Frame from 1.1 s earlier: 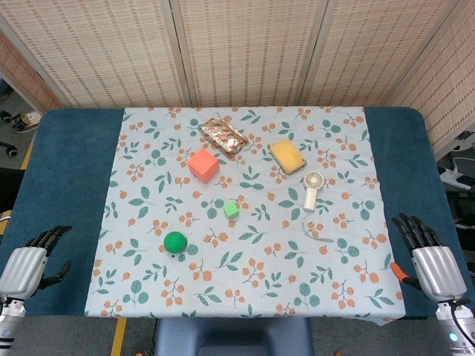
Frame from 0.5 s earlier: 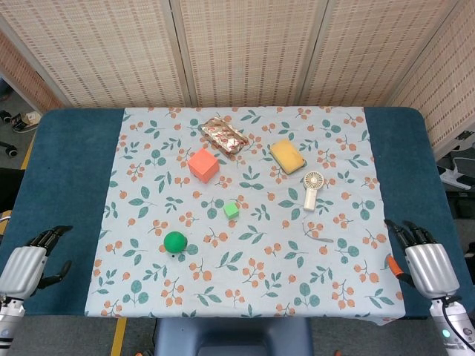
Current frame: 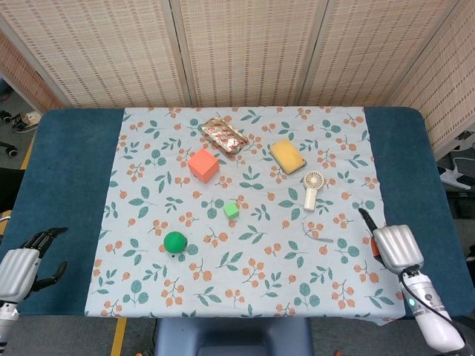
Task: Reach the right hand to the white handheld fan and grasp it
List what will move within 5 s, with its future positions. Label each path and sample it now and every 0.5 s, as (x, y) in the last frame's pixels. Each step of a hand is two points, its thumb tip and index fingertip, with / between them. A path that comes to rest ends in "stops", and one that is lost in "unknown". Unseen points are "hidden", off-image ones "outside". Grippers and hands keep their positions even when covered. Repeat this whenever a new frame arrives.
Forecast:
right robot hand: (373, 239)/(360, 209) (339, 229)/(327, 204) (325, 222)/(315, 198) (327, 216)/(319, 192) (326, 214)/(319, 189) (321, 214)/(314, 190) (319, 215)/(311, 190) (320, 215)/(312, 189) (322, 215)/(314, 189) (323, 216)/(315, 191) (322, 220)/(312, 195)

